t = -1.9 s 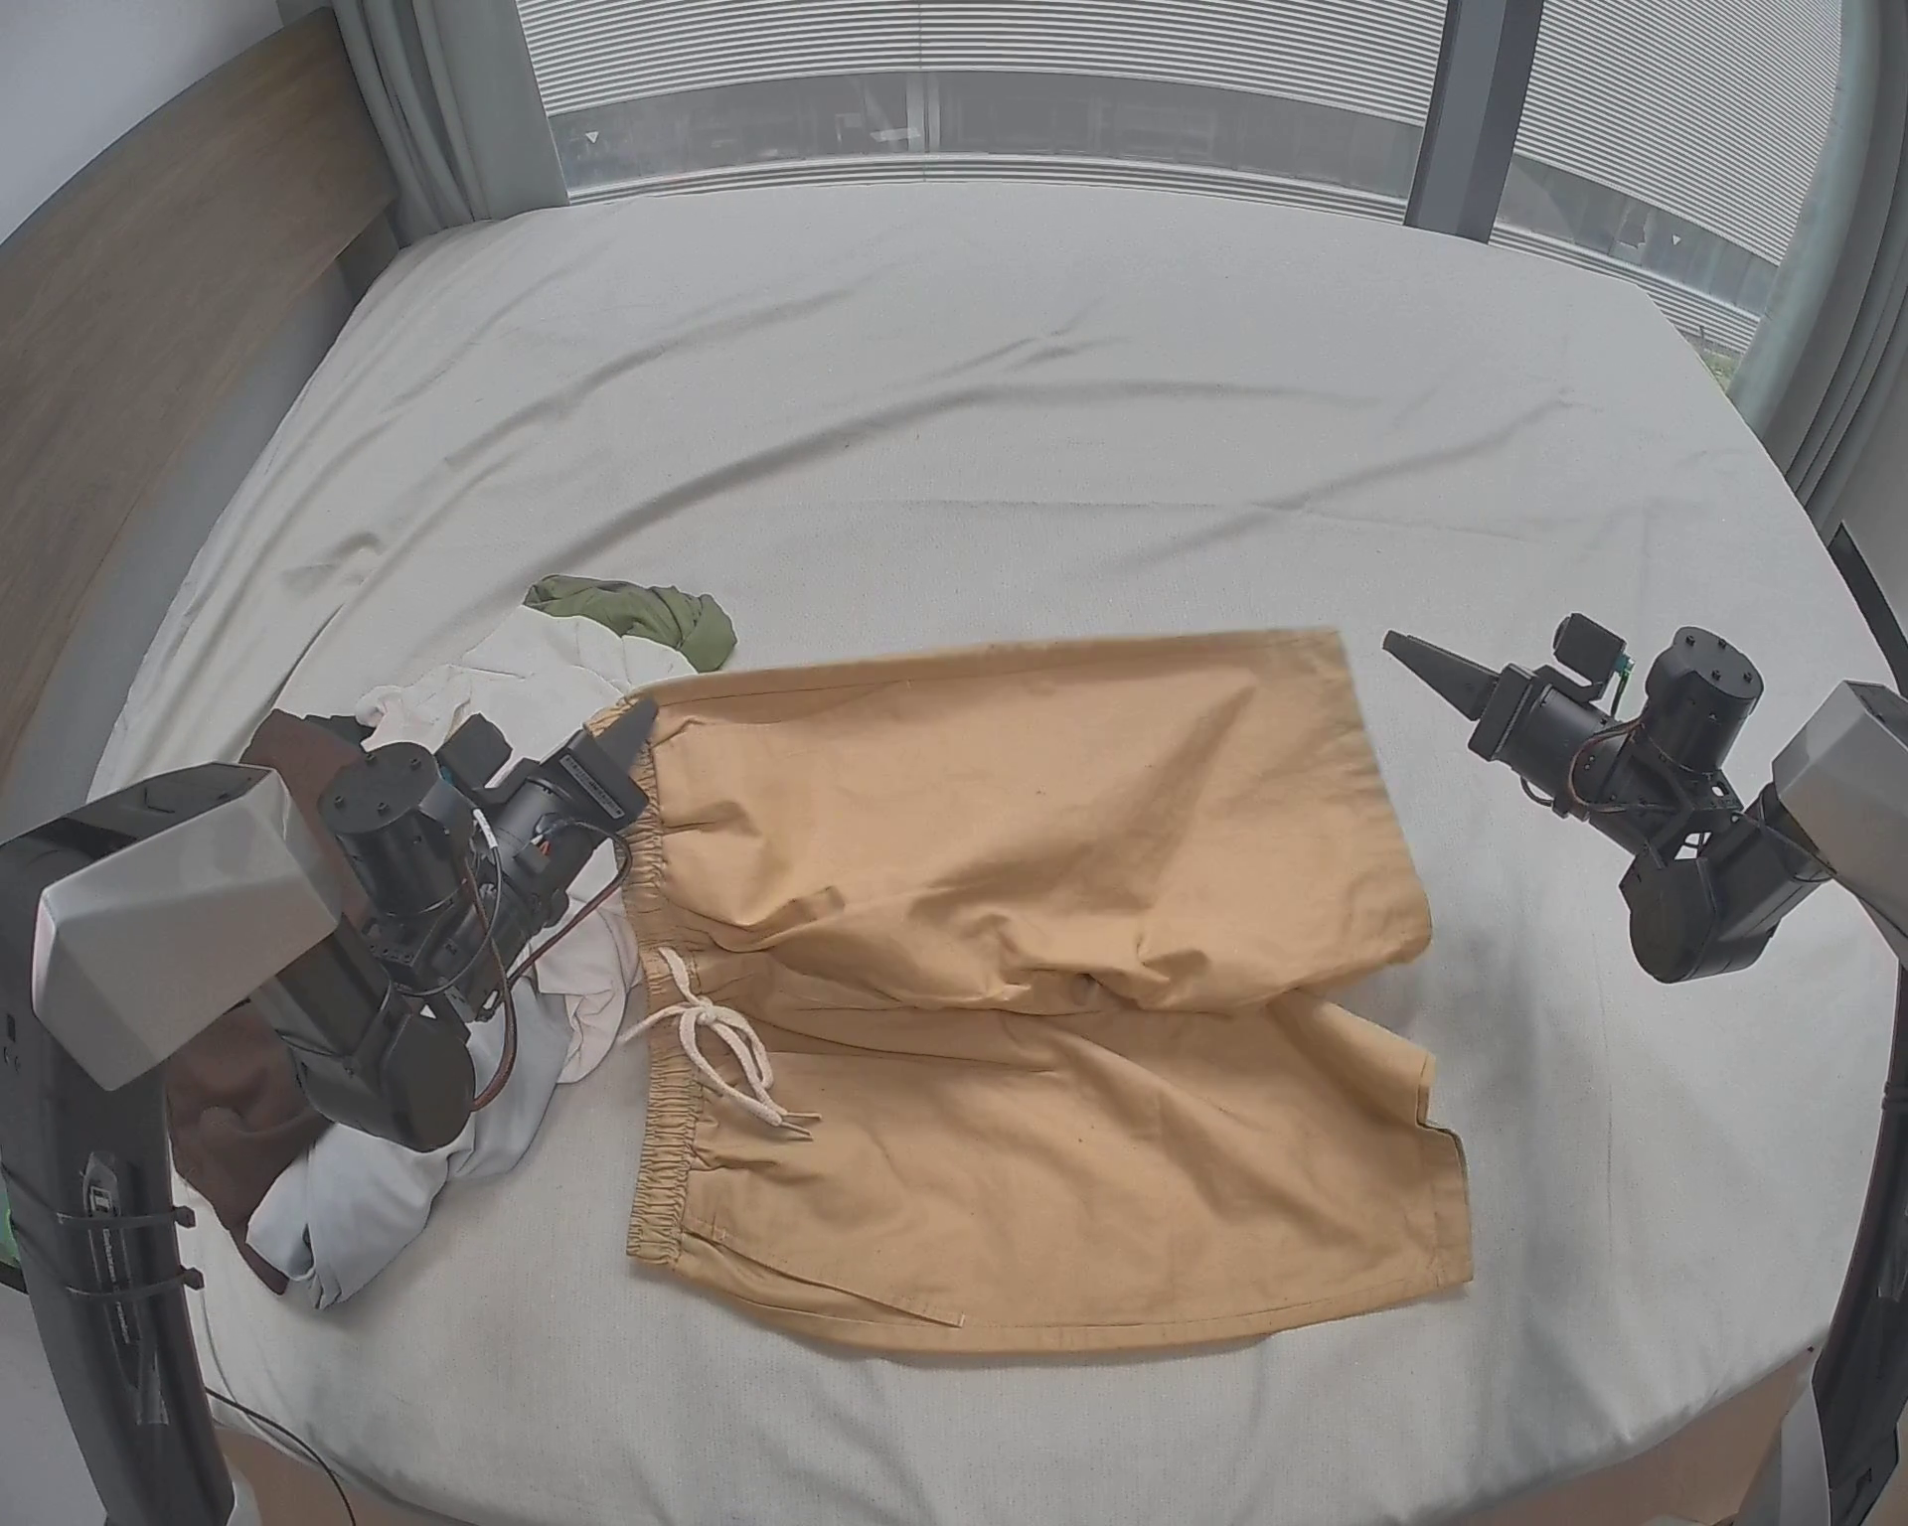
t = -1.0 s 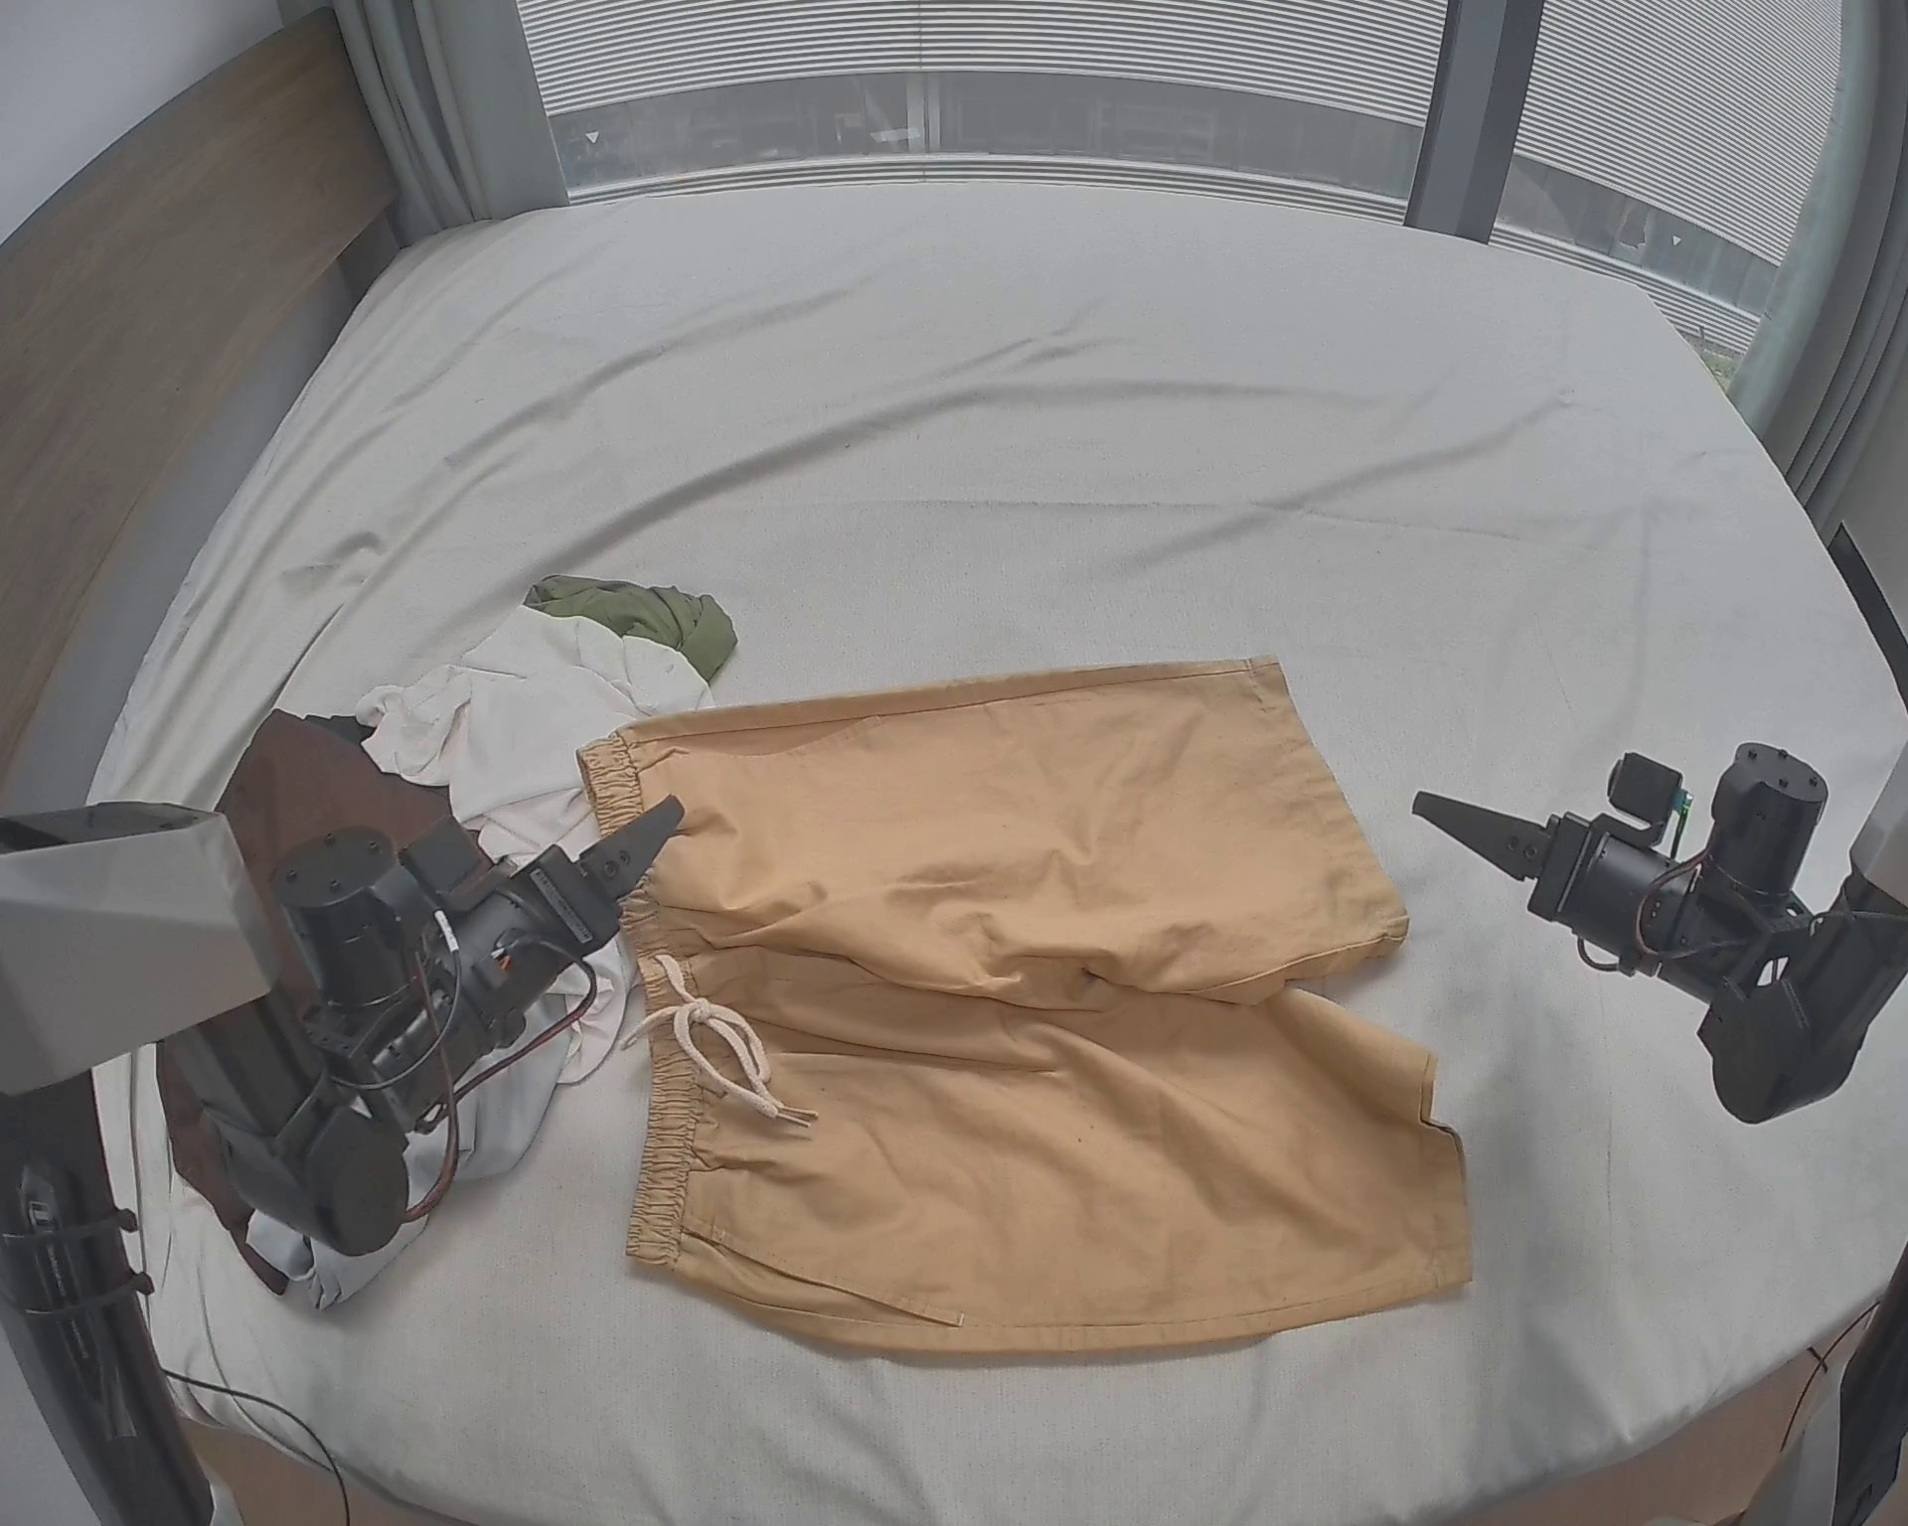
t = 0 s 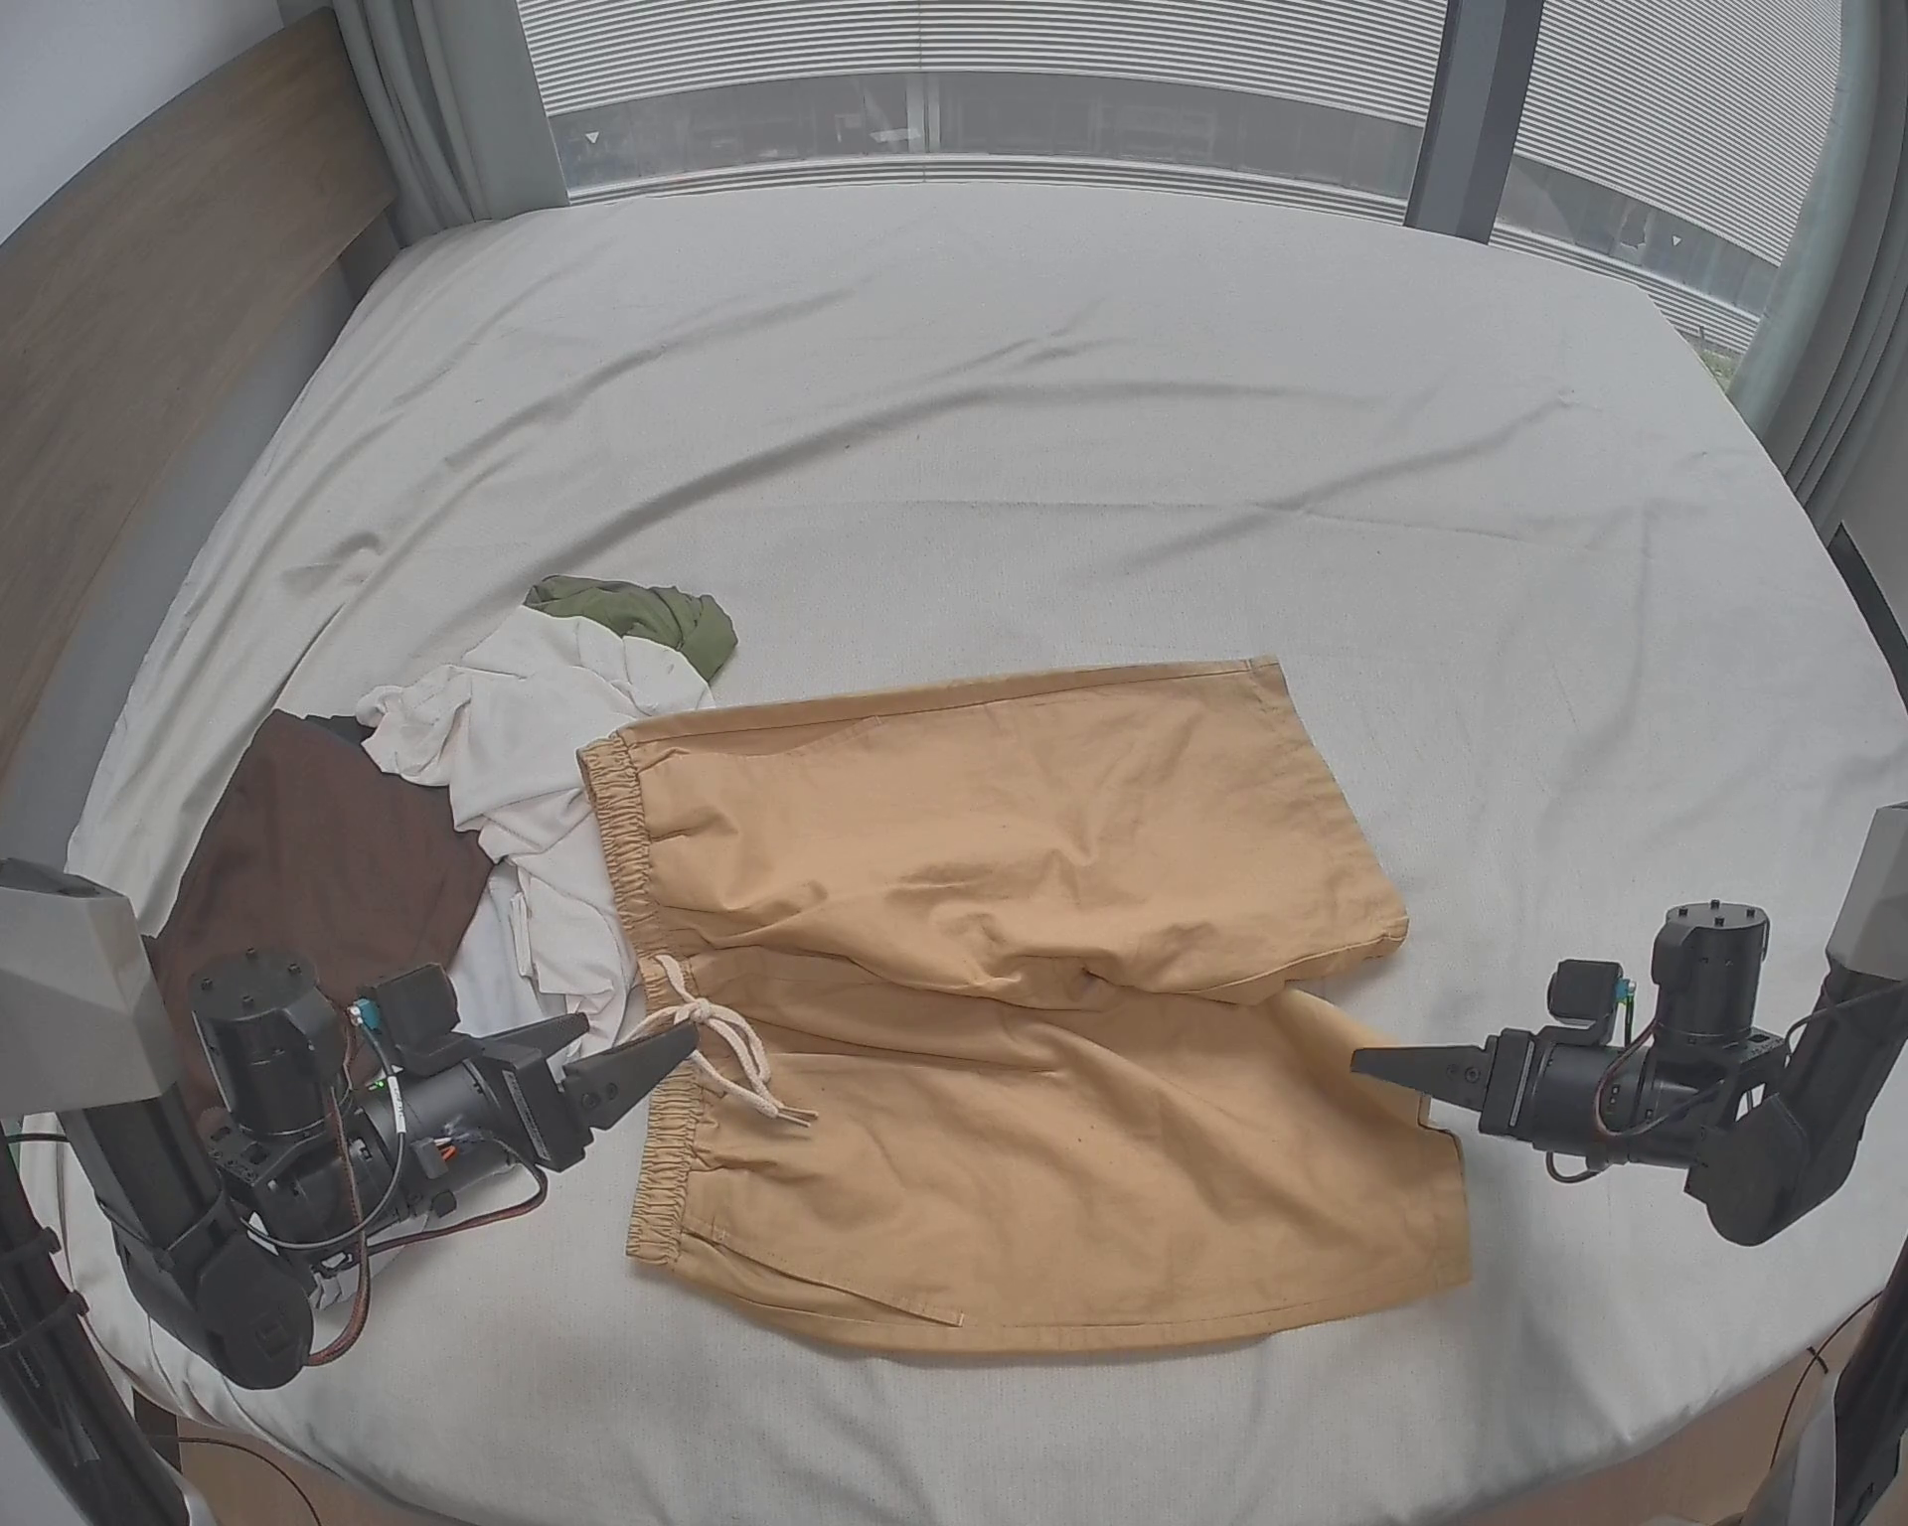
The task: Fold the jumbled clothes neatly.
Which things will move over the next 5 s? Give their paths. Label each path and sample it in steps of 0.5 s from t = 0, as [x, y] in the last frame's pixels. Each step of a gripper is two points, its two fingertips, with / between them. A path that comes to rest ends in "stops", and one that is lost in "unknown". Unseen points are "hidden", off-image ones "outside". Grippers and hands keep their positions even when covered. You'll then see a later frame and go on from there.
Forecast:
robot's left gripper: [585, 1018]/[689, 1031] [589, 1023]/[694, 1036] [593, 1022]/[698, 1036] [601, 1029]/[706, 1043] [605, 1034]/[711, 1049] [609, 1038]/[715, 1053] [618, 1054]/[724, 1069] [618, 1155]/[725, 1187] [596, 1202]/[702, 1229] [619, 1236]/[724, 1257] [635, 1229]/[716, 1245]
robot's right gripper: [1353, 1059]/[1412, 1078] [1325, 1081]/[1386, 1098] [1337, 965]/[1396, 993] [1345, 960]/[1405, 994] [1357, 973]/[1403, 1008] [1406, 940]/[1409, 943] [1414, 891]/[1417, 894] [1414, 830]/[1472, 879] [1428, 783]/[1485, 834] stops

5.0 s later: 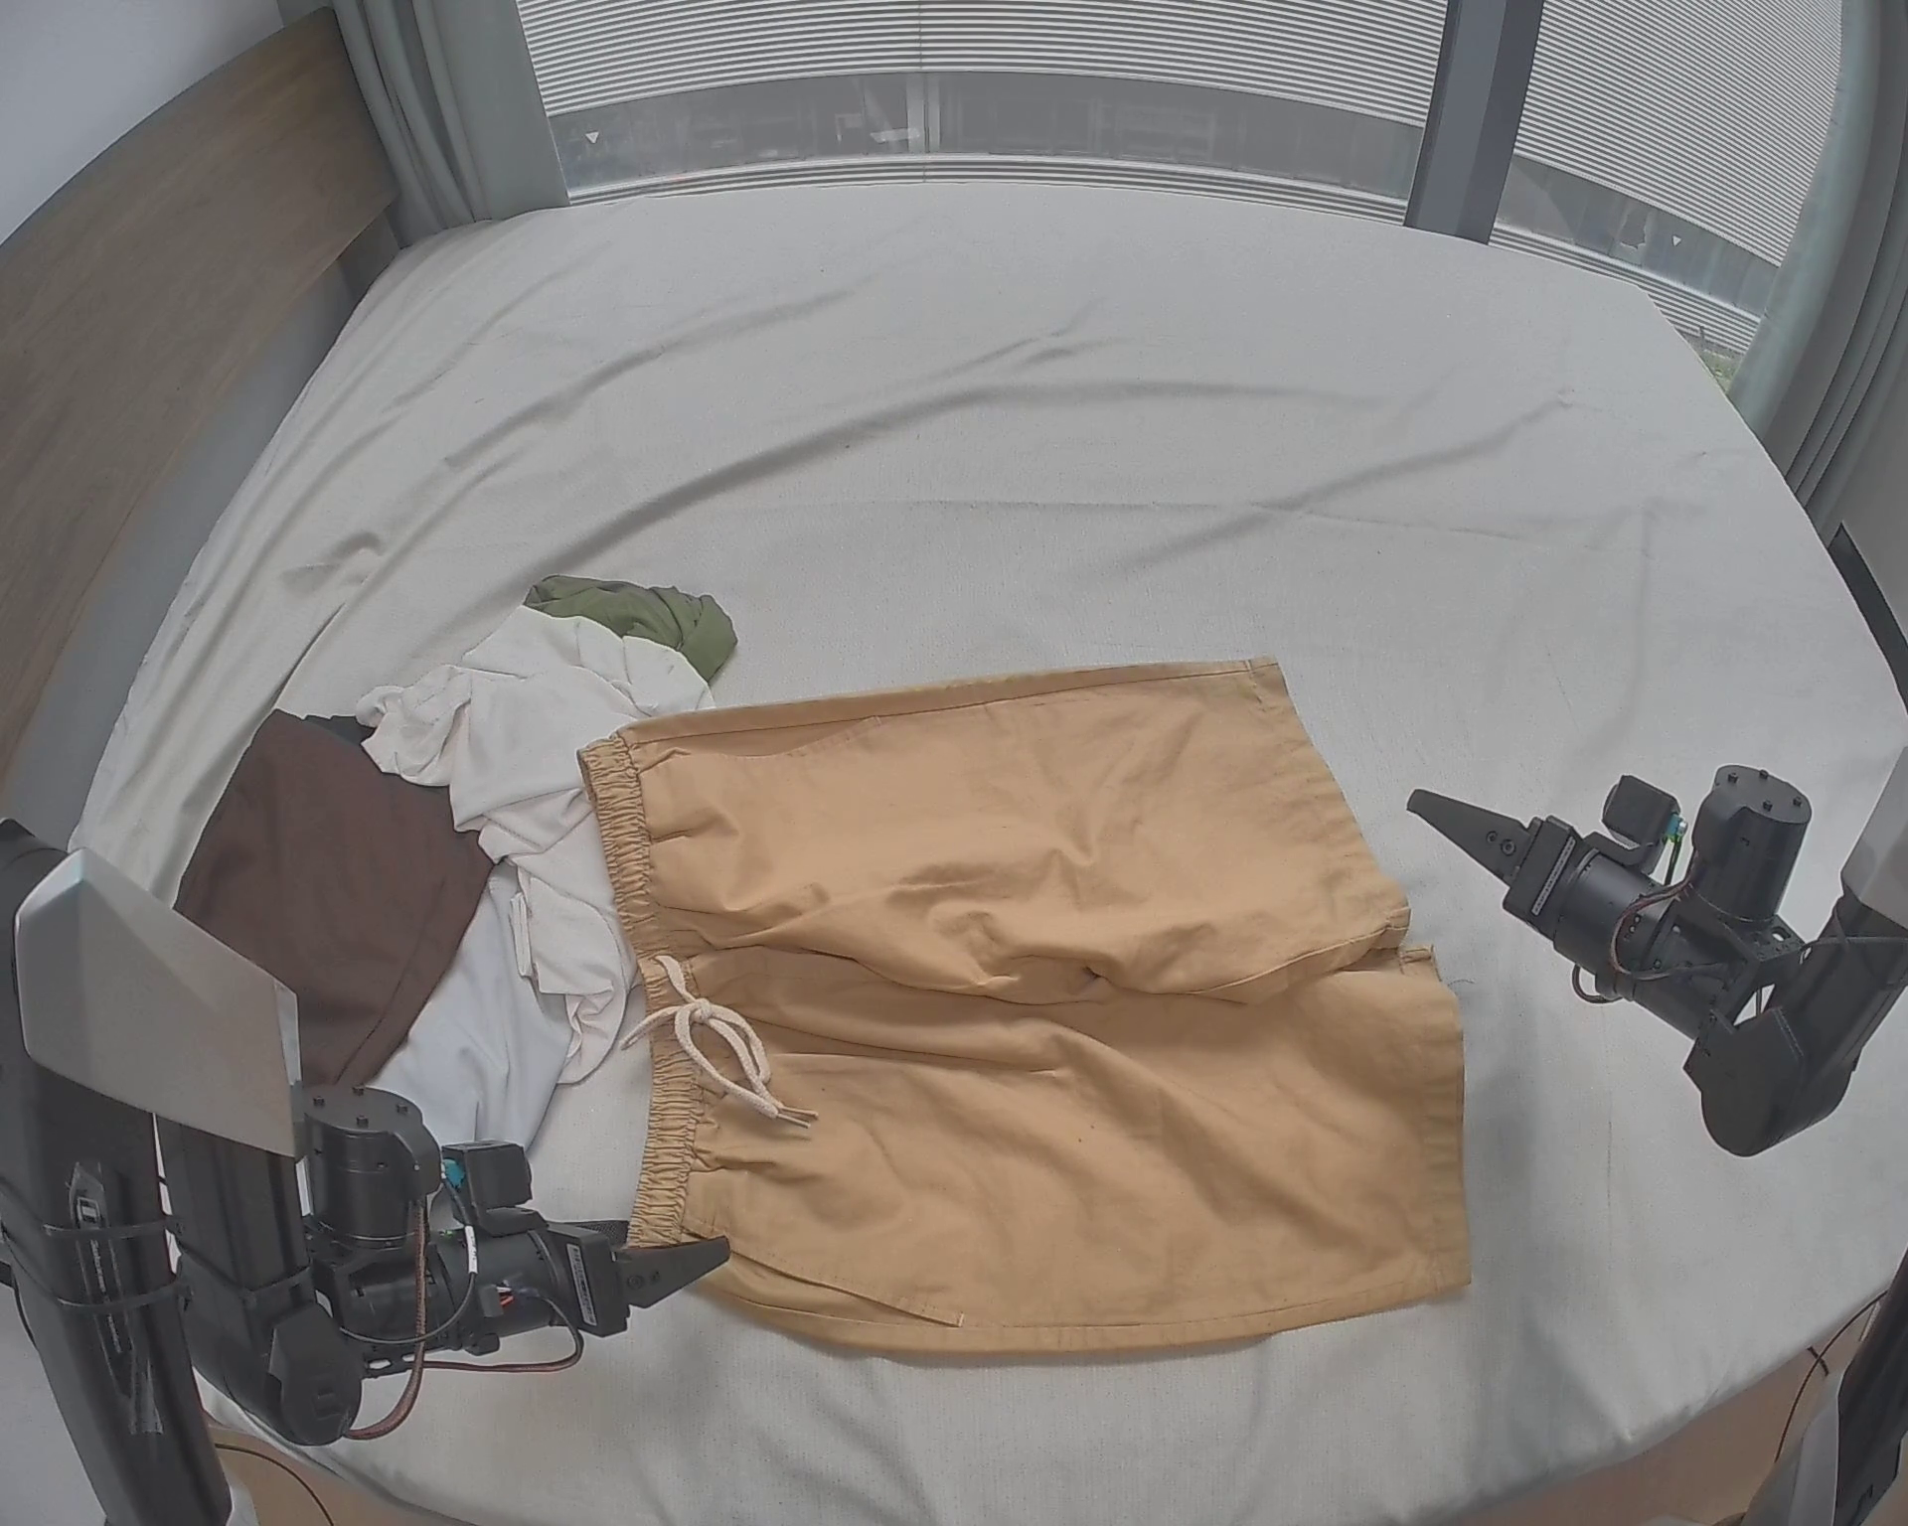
tan drawstring shorts: [1037, 1004] [1037, 1004] [1037, 1004] [1037, 1004] [1037, 1004] [1037, 1006] [1037, 1018] [1034, 1028] [1031, 992] [1030, 939] [1035, 910]
robot's left gripper: [635, 1229]/[716, 1245] [671, 1229]/[679, 1231] [674, 1229]/[683, 1231] [675, 1231]/[683, 1233] [677, 1234]/[685, 1236] [679, 1235]/[687, 1237] [653, 1268]/[661, 1270] [636, 1275]/[644, 1277] [648, 1173]/[656, 1174] [655, 1034]/[661, 1033] [649, 991]/[656, 990]
robot's right gripper: [1420, 792]/[1479, 839] [1402, 906]/[1480, 920] [1389, 1136]/[1478, 1119] [1409, 1240]/[1501, 1221] [1392, 1276]/[1485, 1261] [1428, 1268]/[1433, 1267] [1423, 1294]/[1428, 1293] [1428, 1274]/[1433, 1272] [1421, 1100]/[1425, 1099] [1428, 939]/[1432, 939] [1430, 882]/[1433, 882]

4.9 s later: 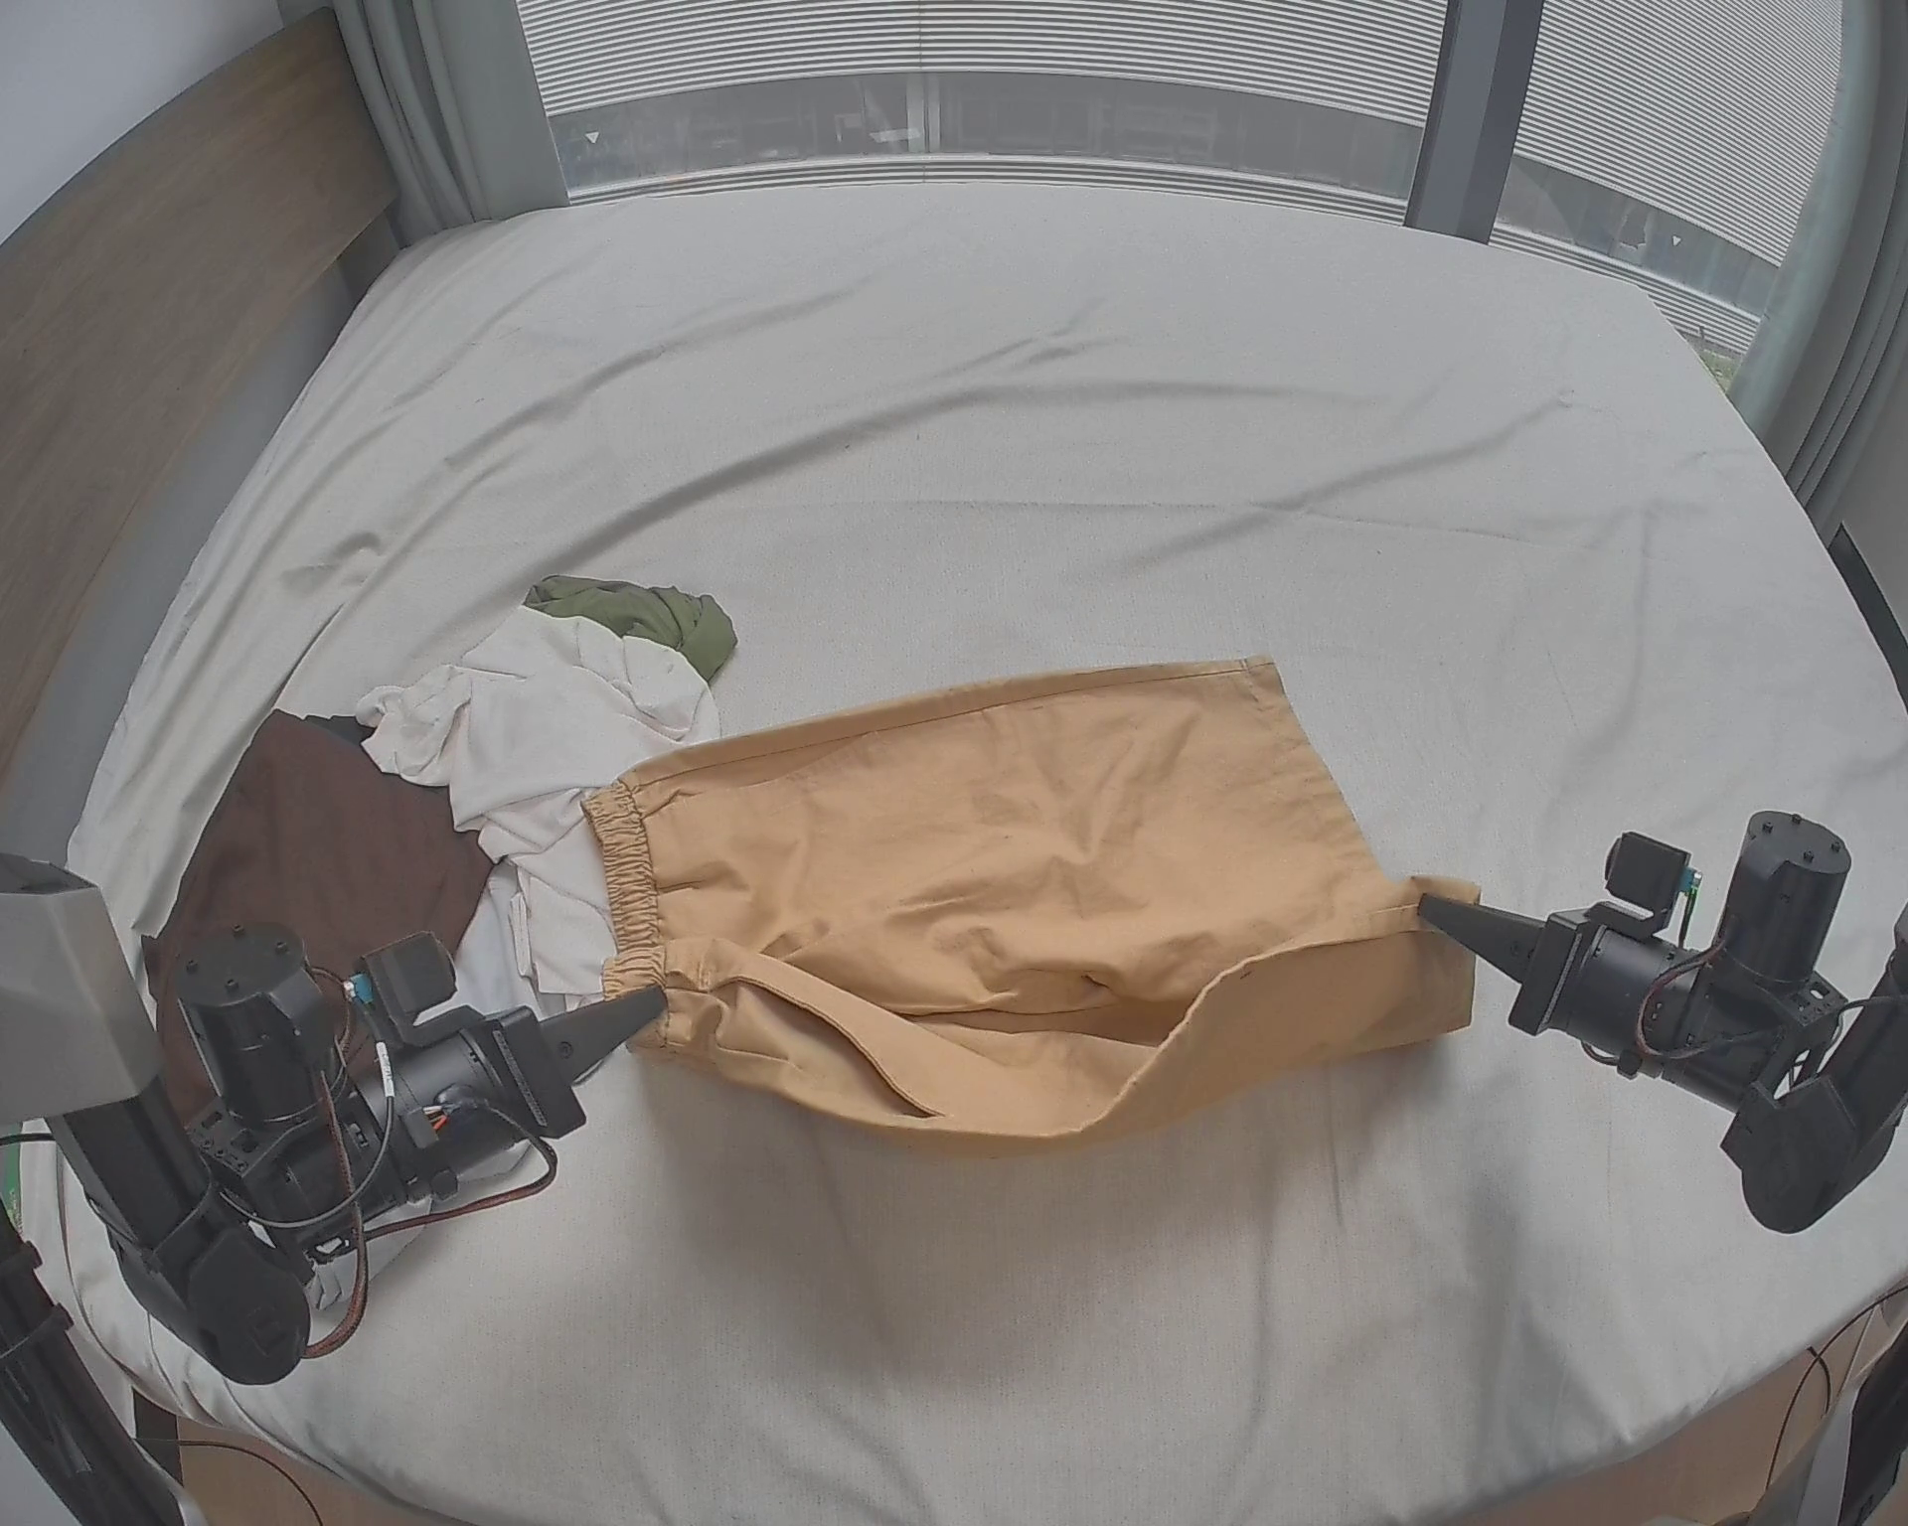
tan drawstring shorts: [1035, 915] [1035, 891] [1039, 872] [1043, 852] [1054, 829] [1058, 807] [1049, 806] [1039, 811] [1033, 806] [1027, 809] [1011, 817]
robot's left gripper: [649, 995]/[656, 993] [634, 968]/[640, 966] [616, 937]/[623, 935] [603, 899]/[609, 896] [599, 883]/[605, 880] [592, 869]/[598, 865] [584, 848]/[589, 843] [595, 825]/[600, 820] [610, 818]/[616, 812] [609, 811]/[618, 801] [553, 799]/[617, 714]
robot's right gripper: [1428, 890]/[1432, 890] [1441, 814]/[1444, 814] [1444, 736]/[1447, 736] [1420, 656]/[1423, 657] [1409, 599]/[1413, 601] [1404, 545]/[1408, 547] [1367, 567]/[1371, 569] [1334, 582]/[1338, 583] [1305, 572]/[1310, 573] [1286, 580]/[1294, 583] [1262, 567]/[1336, 595]

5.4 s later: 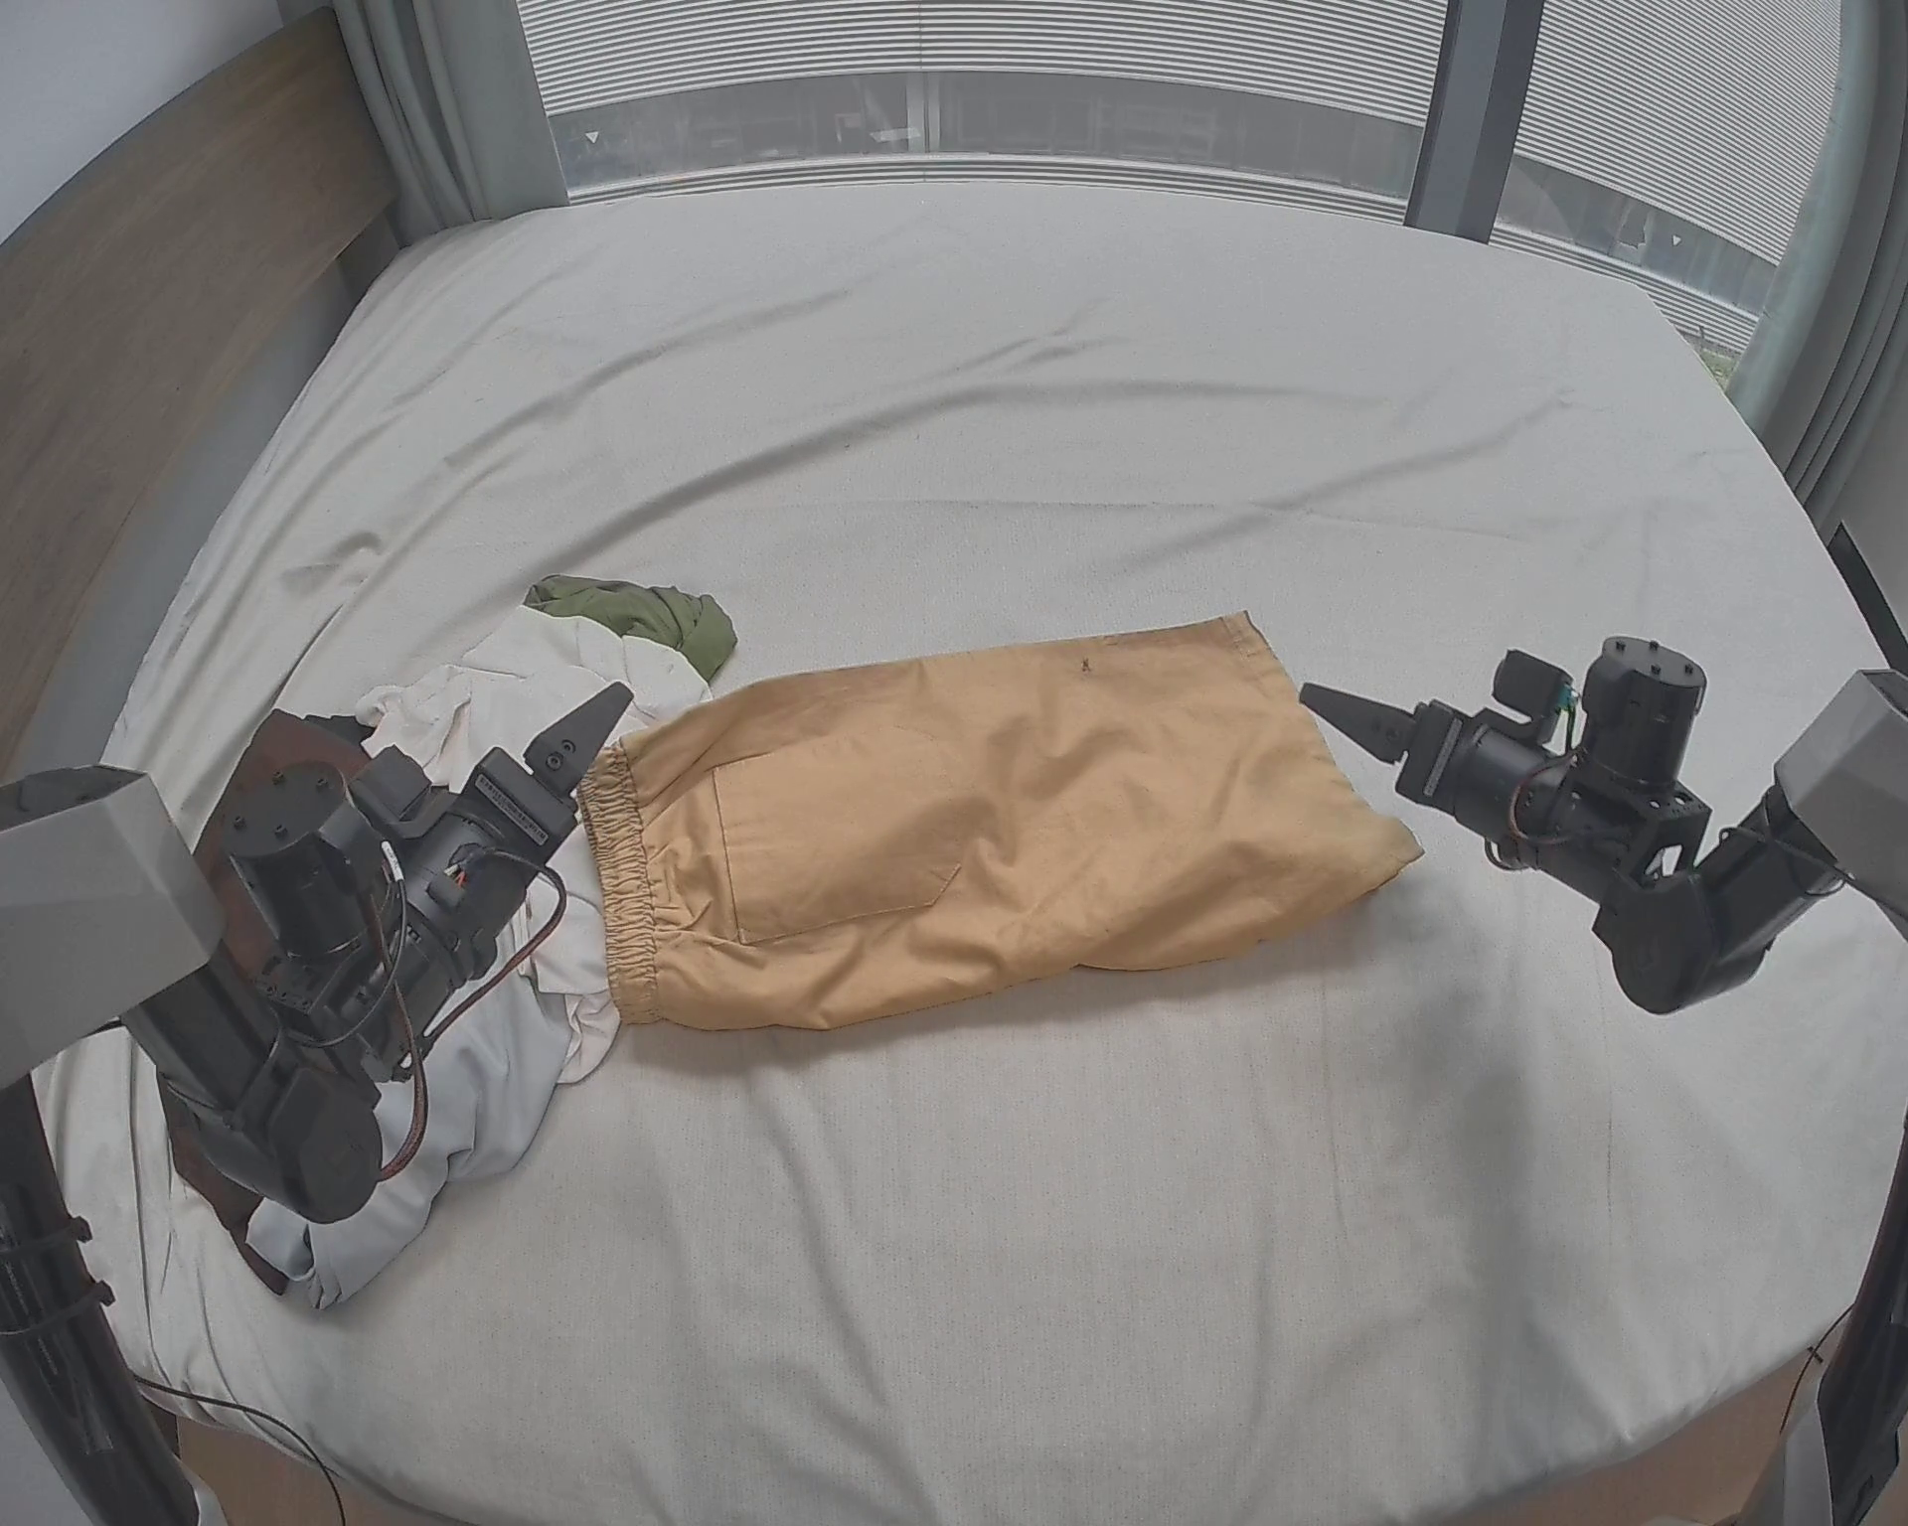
tan drawstring shorts: [996, 823] [996, 823] [996, 823] [996, 823] [998, 825] [1000, 829] [1009, 837] [1063, 896] [1127, 965] [1175, 1011] [1179, 1015]
robot's left gripper: [564, 787]/[629, 701] [624, 906]/[699, 827] [604, 862]/[684, 788] [606, 869]/[686, 796] [602, 868]/[682, 795] [603, 875]/[683, 802] [604, 881]/[684, 809] [606, 886]/[687, 814] [608, 889]/[689, 818] [613, 894]/[694, 823] [650, 945]/[738, 882]
robot's right gripper: [1320, 700]/[1395, 728] [1373, 795]/[1448, 825] [1326, 873]/[1402, 905] [1280, 873]/[1354, 912] [1265, 834]/[1337, 878] [1300, 854]/[1309, 860] [1328, 882]/[1332, 884] [1395, 983]/[1399, 985] [1467, 1082]/[1472, 1082] [1508, 1120]/[1518, 1121] [1440, 1101]/[1528, 1099]

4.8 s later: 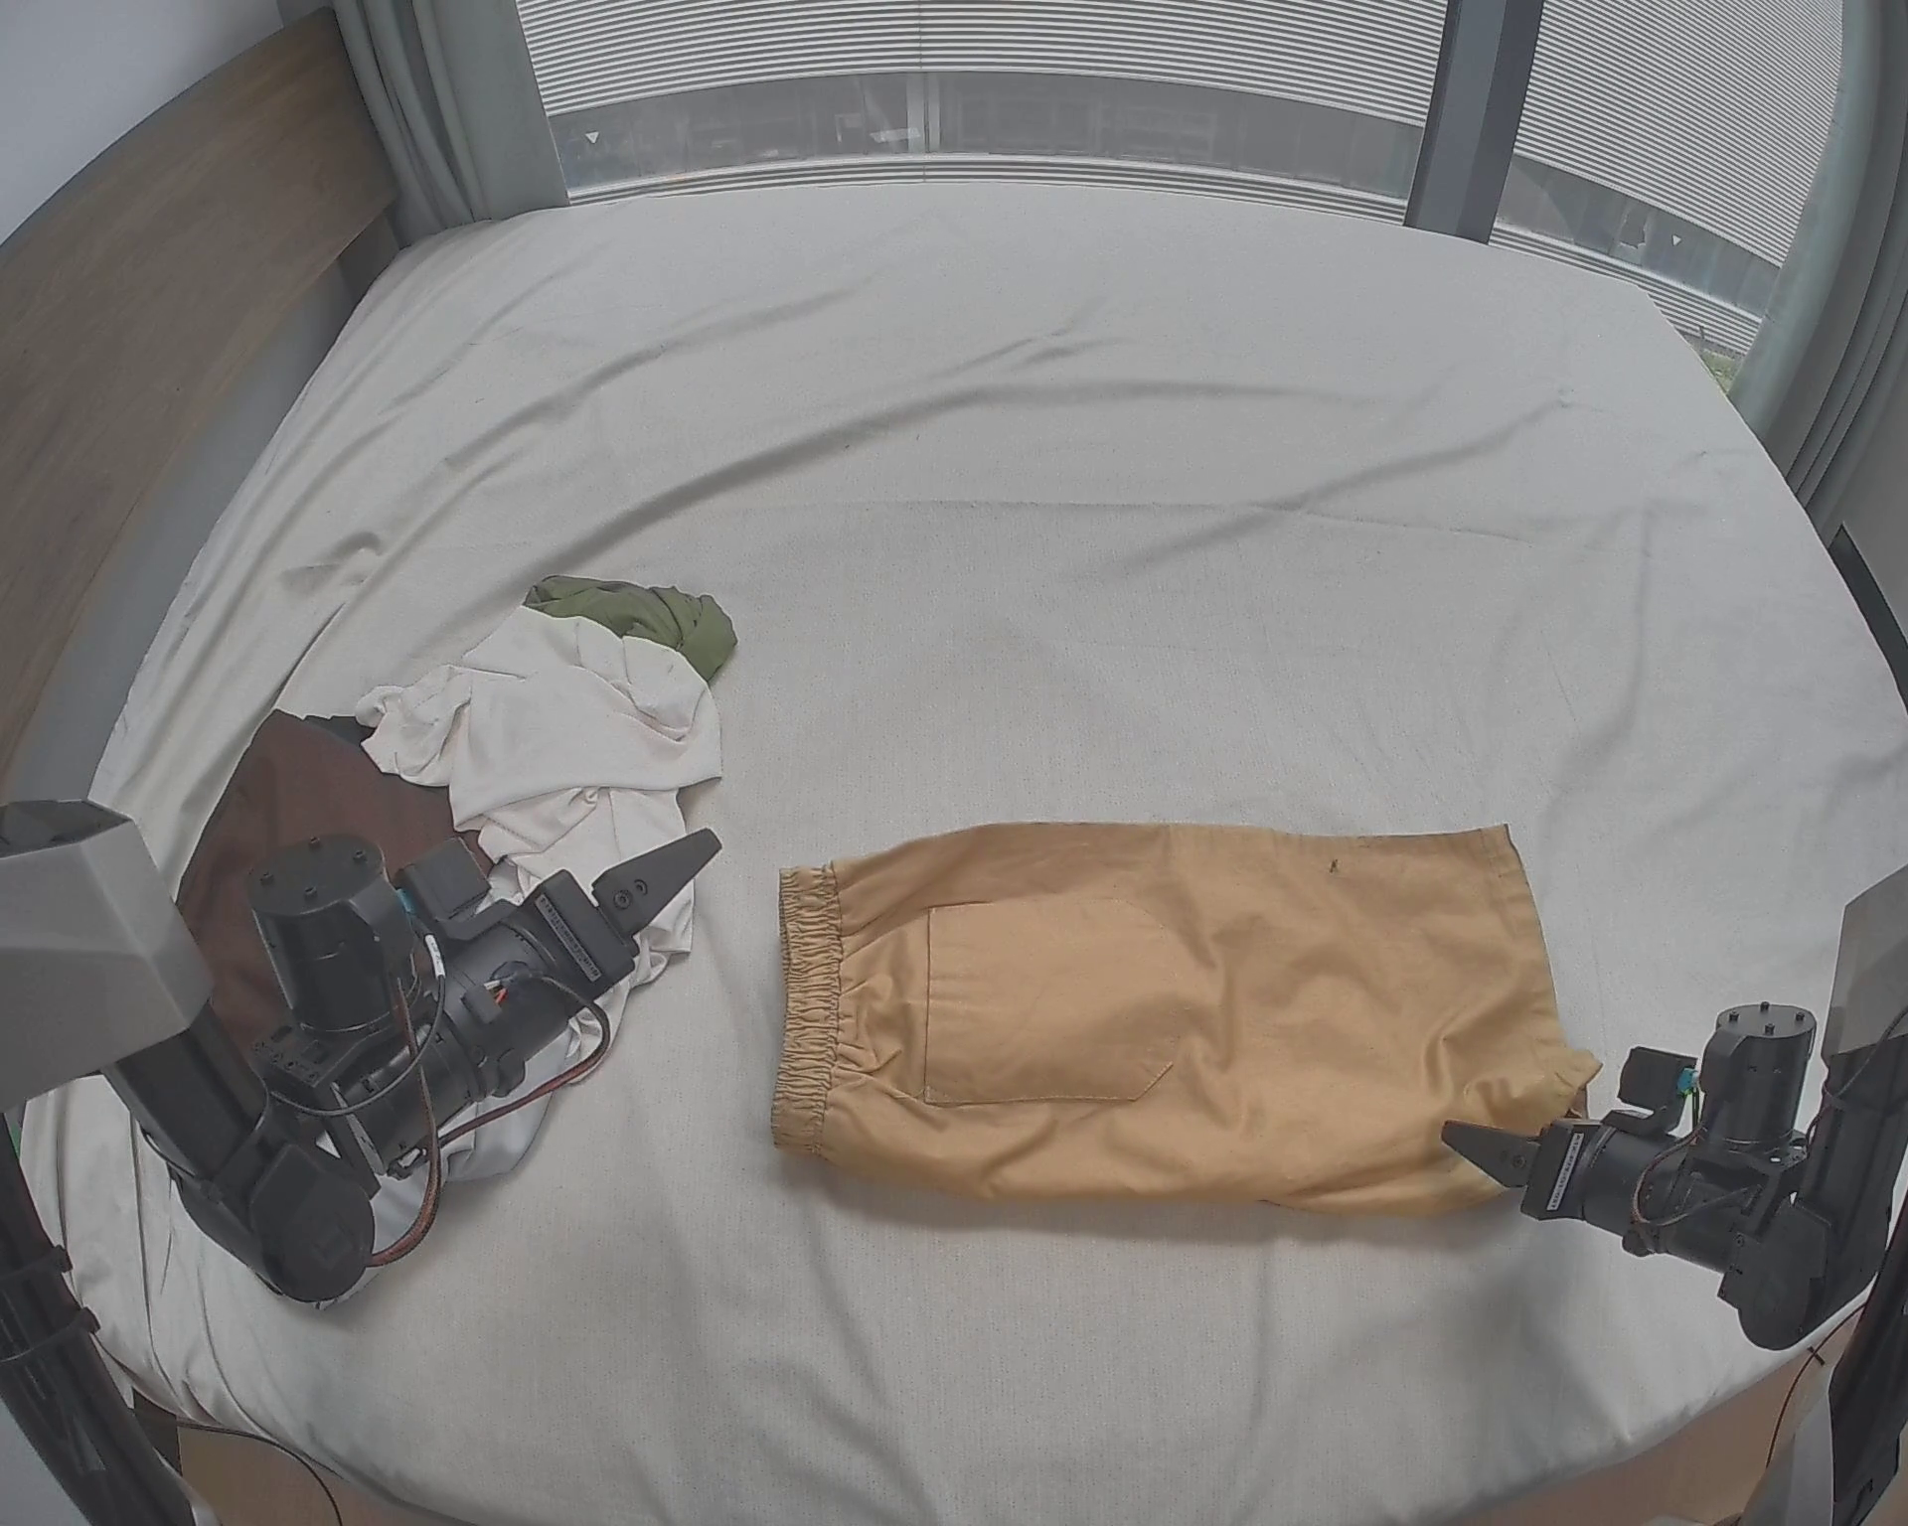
tan drawstring shorts: [1181, 1016] [1179, 1015] [1184, 1019] [1184, 1019] [1184, 1019] [1184, 1019] [1161, 1018] [1098, 1019] [1019, 1031] [982, 1031] [1018, 1025]
robot's left gripper: [629, 913]/[713, 845] [673, 988]/[768, 934] [695, 1025]/[791, 978] [723, 1068]/[821, 1027] [778, 1070]/[870, 1022] [830, 1046]/[909, 983] [843, 1020]/[853, 1012] [739, 1008]/[750, 998] [653, 1008]/[665, 999] [615, 994]/[627, 984] [721, 954]/[734, 946]
robot's right gripper: [1447, 1121]/[1534, 1124] [1475, 1025]/[1560, 1020] [1434, 893]/[1517, 879] [1273, 914]/[1366, 888] [1263, 925]/[1357, 898] [1240, 940]/[1334, 909] [1237, 948]/[1332, 916] [1228, 963]/[1324, 930] [1202, 982]/[1299, 944] [1192, 990]/[1290, 950] [1194, 970]/[1290, 932]

